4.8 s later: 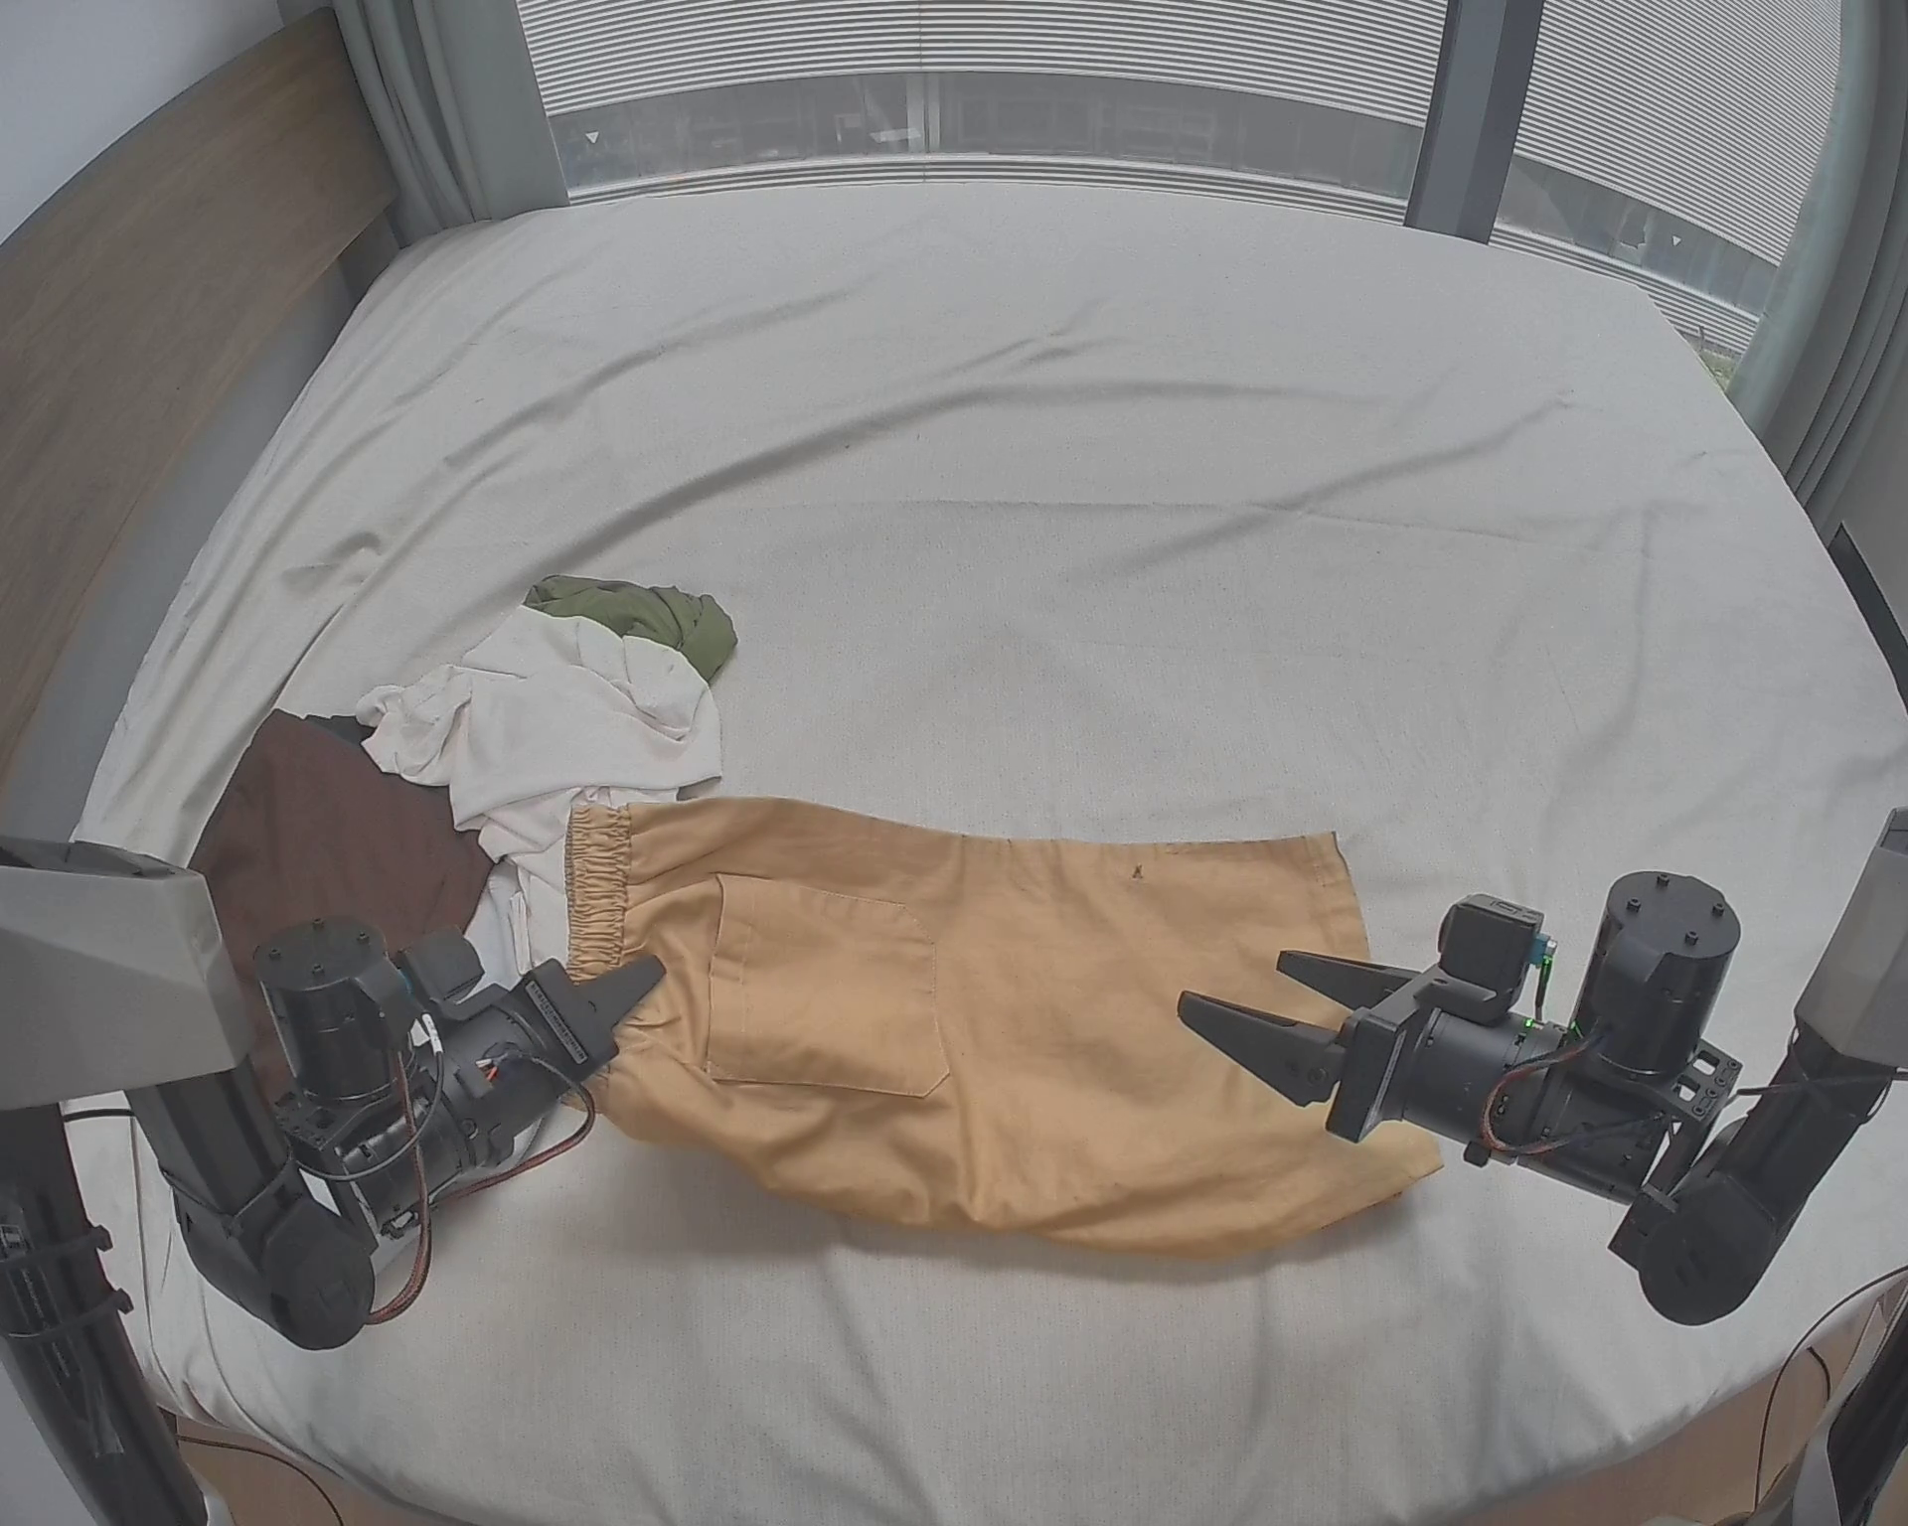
tan drawstring shorts: [987, 1028] [1064, 1019] [1122, 1024] [1150, 1029] [1159, 1031] [1165, 1035] stops
robot's left gripper: [657, 972]/[669, 963] [841, 939]/[855, 932] [1003, 940]/[1019, 935] [1088, 964]/[1104, 959] [1126, 974]/[1142, 969] [1122, 973]/[1190, 951] [1065, 957]/[1181, 916] [794, 919]/[907, 877] [654, 991]/[776, 1014] [653, 1014]/[775, 1041] [659, 1018]/[780, 1048]
robot's right gripper: [1189, 986]/[1287, 945] [1210, 965]/[1304, 929] [1294, 860]/[1377, 844] [1332, 785]/[1409, 778] [1333, 774]/[1410, 768] [1340, 769]/[1416, 765] [1346, 781]/[1422, 776] [1323, 931]/[1406, 921] [1283, 1069]/[1373, 1058] [1264, 1089]/[1353, 1090] [1282, 1071]/[1295, 1072]

